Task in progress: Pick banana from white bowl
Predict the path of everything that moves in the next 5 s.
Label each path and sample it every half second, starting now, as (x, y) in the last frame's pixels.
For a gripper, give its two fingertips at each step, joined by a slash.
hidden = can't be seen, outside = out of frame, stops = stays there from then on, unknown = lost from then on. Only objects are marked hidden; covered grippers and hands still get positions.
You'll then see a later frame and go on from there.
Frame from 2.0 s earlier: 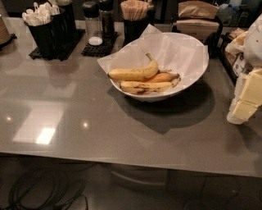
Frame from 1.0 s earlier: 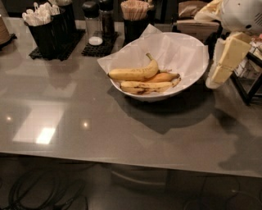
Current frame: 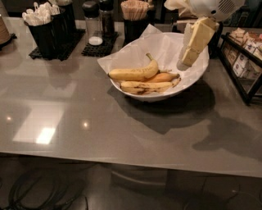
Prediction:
robot gripper: (181, 68)/(165, 5) (161, 66)/(144, 15) (155, 69)/(139, 22) (154, 72)/(141, 27) (152, 73)/(139, 32) (149, 75)/(138, 38) (144, 82)/(131, 43) (142, 86)/(128, 52) (143, 83)/(131, 49) (148, 79)/(137, 44) (149, 77)/(138, 43)

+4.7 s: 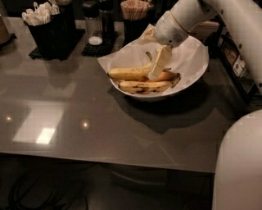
yellow banana: (136, 71) (136, 71) (136, 71) (136, 71) (136, 71) (136, 71) (136, 71) (135, 71) (133, 69) (135, 63) (146, 56)
bruised banana: (147, 87) (147, 87) (147, 87) (147, 87) (147, 87) (147, 87) (147, 87) (147, 87) (145, 86) (142, 85) (142, 85)
robot gripper: (152, 78)/(138, 42) (148, 77)/(138, 43) (144, 77)/(136, 46) (141, 79)/(134, 48) (137, 81)/(131, 51) (138, 80)/(132, 50) (138, 80)/(133, 51) (137, 81)/(133, 56) (134, 78)/(132, 64) (137, 72)/(135, 58) (147, 64)/(146, 51)

